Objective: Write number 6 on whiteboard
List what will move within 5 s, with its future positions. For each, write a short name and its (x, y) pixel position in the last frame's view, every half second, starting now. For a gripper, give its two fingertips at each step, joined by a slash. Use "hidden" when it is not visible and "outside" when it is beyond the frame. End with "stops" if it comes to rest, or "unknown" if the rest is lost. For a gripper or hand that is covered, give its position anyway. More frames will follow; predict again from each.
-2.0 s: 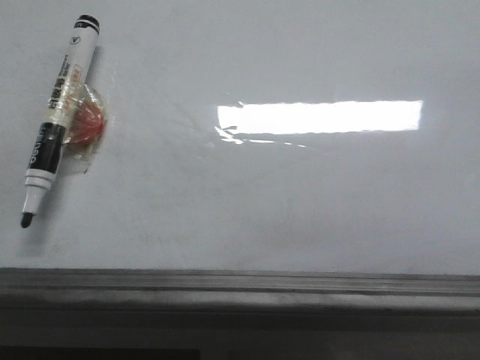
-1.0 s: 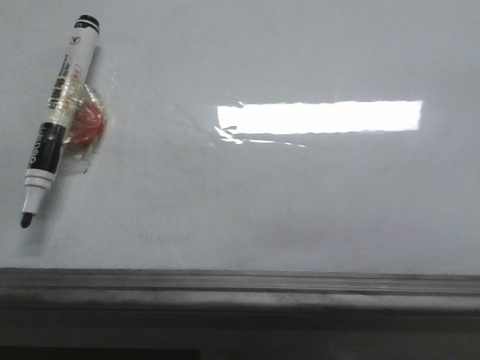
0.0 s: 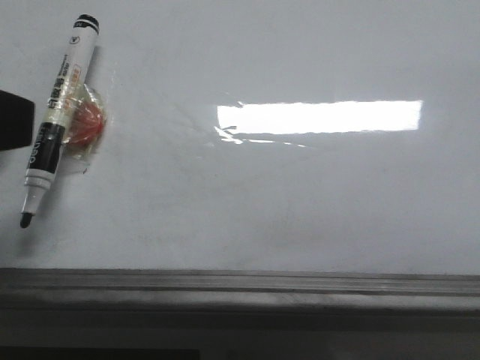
black and white marker with taped red magnet: (65, 119) (90, 112) (115, 106) (153, 98) (189, 93) (196, 99) (201, 106) (184, 49) (178, 15) (186, 44) (175, 64)
left gripper: (32, 124)/(15, 139) (68, 134)/(52, 138) (104, 144)/(90, 137) (144, 153)/(130, 134) (175, 158)/(158, 128) (181, 165)/(164, 131) (187, 175)/(168, 138) outside outside outside outside
right gripper: outside outside outside outside (326, 56)/(383, 73) (191, 33)/(266, 50) (164, 47)/(235, 51) outside outside outside (161, 10)/(206, 13)

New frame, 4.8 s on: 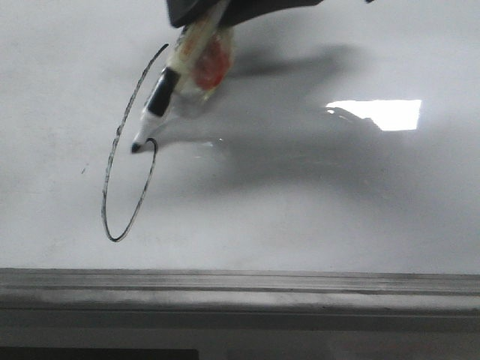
black and white marker with taped red magnet: (185, 67) (156, 57) (118, 39) (102, 38) (86, 38) (70, 50) (40, 79) (27, 88) stops
left gripper: outside outside outside outside (79, 133)/(71, 101) (70, 139)/(61, 113) (48, 146)/(36, 134) (45, 143)/(21, 154) outside outside outside
right gripper: (174, 13)/(217, 16) (149, 7)/(195, 9) outside outside outside outside (171, 7)/(193, 2) (171, 9)/(195, 3) (161, 10)/(185, 7) (143, 10)/(168, 11) (126, 10)/(151, 16)

